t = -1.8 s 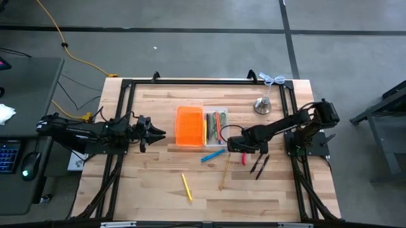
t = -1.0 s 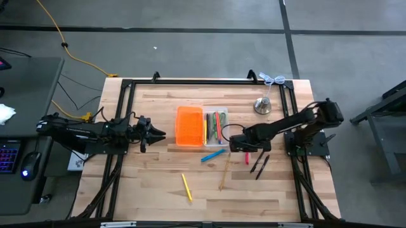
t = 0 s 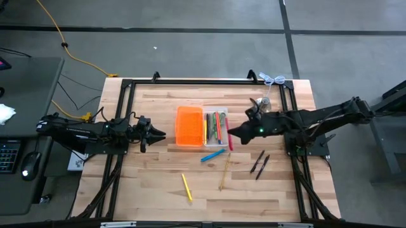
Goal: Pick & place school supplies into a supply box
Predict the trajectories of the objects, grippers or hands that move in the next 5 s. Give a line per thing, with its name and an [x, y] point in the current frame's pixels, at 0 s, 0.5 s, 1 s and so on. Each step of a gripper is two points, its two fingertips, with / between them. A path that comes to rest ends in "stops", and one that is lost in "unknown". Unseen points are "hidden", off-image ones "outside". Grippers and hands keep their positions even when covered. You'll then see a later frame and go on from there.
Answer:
pink pen: [229, 134] [229, 136] [244, 142] [246, 143] [227, 124] [225, 116] [216, 115] [212, 117] [213, 120] stops
robot's right gripper: [227, 132]/[227, 132] [227, 133]/[227, 133] [249, 141]/[249, 141] [251, 144]/[251, 144] [227, 121]/[227, 121] [226, 113]/[226, 113] [216, 113]/[216, 113] [207, 115]/[207, 115] [215, 116]/[216, 116] [213, 121]/[214, 121] [211, 121]/[212, 121]

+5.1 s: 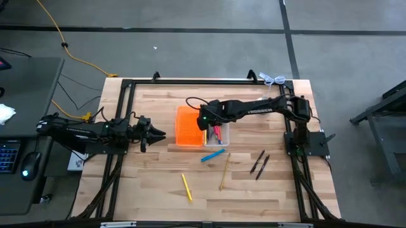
robot's right gripper: [212, 120]/[212, 120] [212, 122]/[212, 122] [211, 124]/[212, 123] [210, 125]/[212, 124] [208, 126]/[213, 124] [213, 115]/[217, 114] [227, 120]/[231, 117] [237, 138]/[242, 135] [245, 153]/[250, 151] [257, 161]/[263, 160] [260, 160]/[266, 159]

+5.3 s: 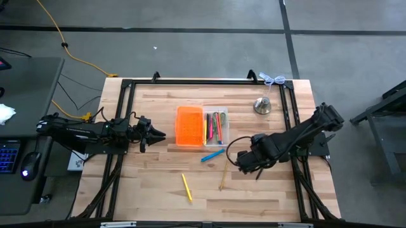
black pen: [263, 167] [263, 167] [263, 167] [263, 167] [263, 167] [263, 167] [263, 167] [264, 167] [264, 167] [259, 163] [254, 160]
robot's left gripper: [166, 136]/[165, 139] [166, 138]/[165, 142] [164, 144]/[163, 147] stops
robot's right gripper: [258, 159]/[264, 159] [259, 164]/[265, 164] [258, 170]/[264, 170] [261, 170]/[266, 170] [263, 165]/[266, 166] [262, 167]/[265, 167] [262, 167]/[264, 167] [264, 167]/[265, 167] [268, 166]/[268, 166] [267, 165]/[267, 165] [260, 161]/[260, 161]

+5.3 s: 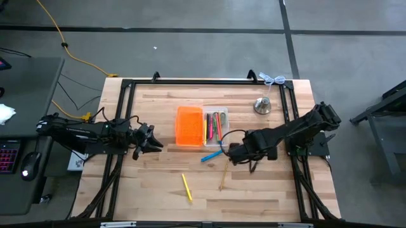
black pen: [251, 158] hidden hidden hidden hidden [189, 148] [193, 141] [200, 131] [206, 124] [211, 123] [215, 125]
robot's right gripper: [250, 154]/[250, 154] [226, 146]/[226, 146] [210, 142]/[210, 142] [199, 141]/[199, 141] [188, 150]/[188, 150] [188, 151]/[188, 151] [192, 141]/[192, 141] [198, 130]/[198, 130] [207, 121]/[207, 121] [212, 121]/[212, 121] [215, 124]/[215, 124]

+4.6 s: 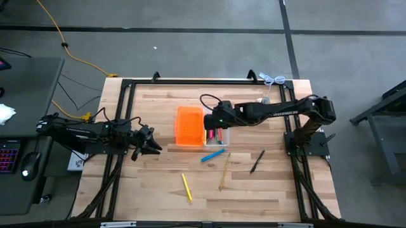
black pen: [213, 124] [216, 125] [219, 127] stops
robot's right gripper: [213, 123]/[213, 123] [215, 124]/[215, 124] [217, 126]/[217, 126] [218, 127]/[218, 127] [218, 127]/[218, 127] [217, 126]/[219, 126] [215, 128]/[218, 128] [212, 126]/[214, 126] [211, 123]/[213, 123] [207, 122]/[209, 121] [203, 137]/[205, 136]

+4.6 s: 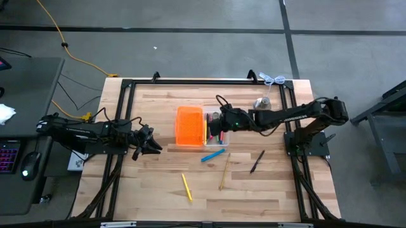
robot's right gripper: [206, 124]/[208, 123] [203, 142]/[205, 140] [214, 169]/[215, 169] [222, 181]/[224, 181] [226, 183]/[229, 183] [236, 171]/[239, 171] [245, 172]/[248, 172] [247, 173]/[250, 173] [248, 174]/[251, 174] [247, 174]/[250, 174] [245, 175]/[248, 175]

